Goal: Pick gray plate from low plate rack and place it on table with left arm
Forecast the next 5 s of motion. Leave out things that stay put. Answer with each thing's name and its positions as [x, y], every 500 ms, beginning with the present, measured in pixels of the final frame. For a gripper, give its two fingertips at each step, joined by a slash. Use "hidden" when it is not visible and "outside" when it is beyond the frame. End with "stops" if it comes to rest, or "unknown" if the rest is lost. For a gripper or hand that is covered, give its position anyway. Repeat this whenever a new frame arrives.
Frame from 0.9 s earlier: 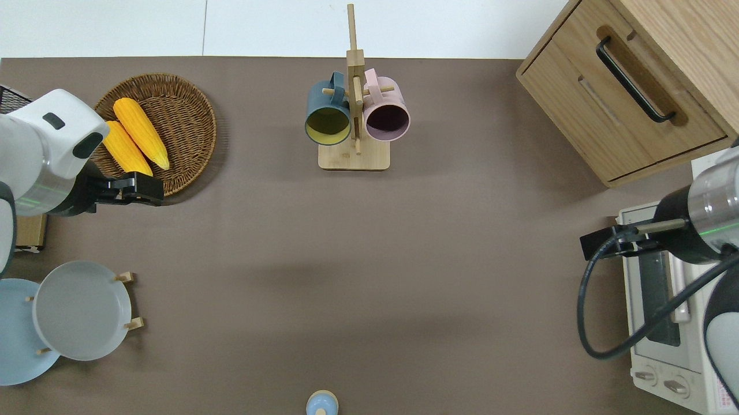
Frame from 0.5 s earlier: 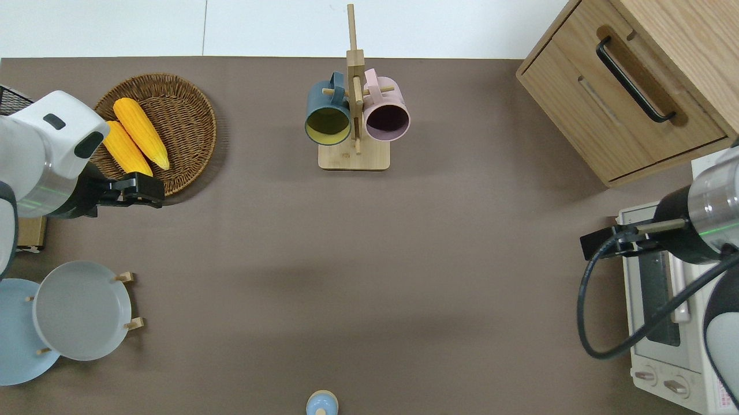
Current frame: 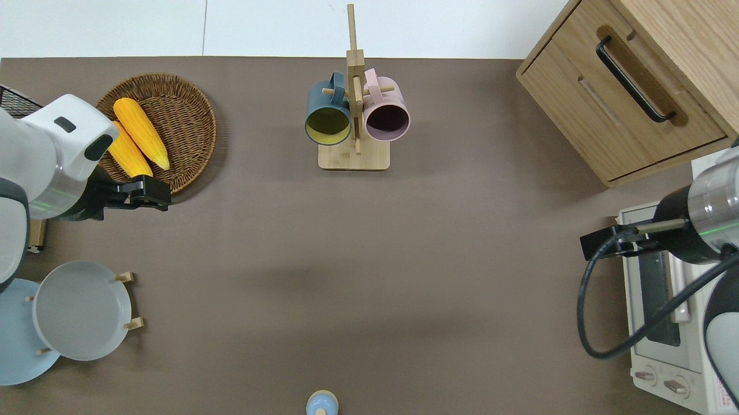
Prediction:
gray plate: [82, 310] [82, 310] [82, 310] [82, 310] [82, 310] [82, 309] [72, 305] [75, 298] [135, 290] [195, 283] [235, 283]
robot's left gripper: [163, 205]/[104, 214] [147, 223]/[86, 229] [116, 253]/[55, 254] [89, 298]/[26, 296] [73, 318]/[16, 318] [52, 318]/[41, 318] [42, 312]/[32, 312] [35, 306]/[24, 306] [134, 291]/[126, 292] [179, 282]/[172, 283] [210, 291]/[202, 292]

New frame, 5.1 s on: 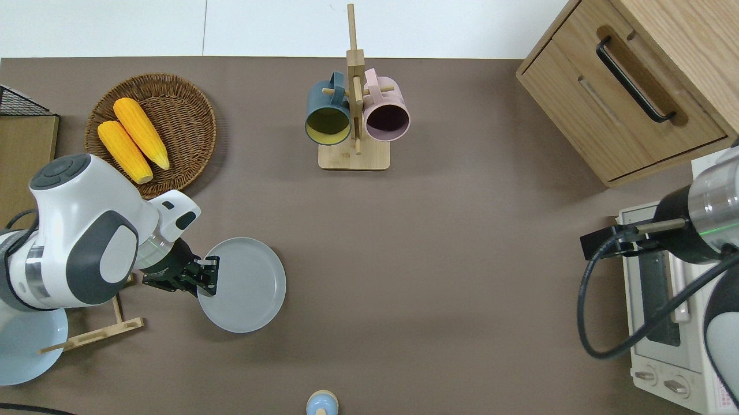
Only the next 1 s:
robot's left gripper: [213, 290]/[201, 292] [209, 268]/[163, 274] [174, 233]/[121, 239]

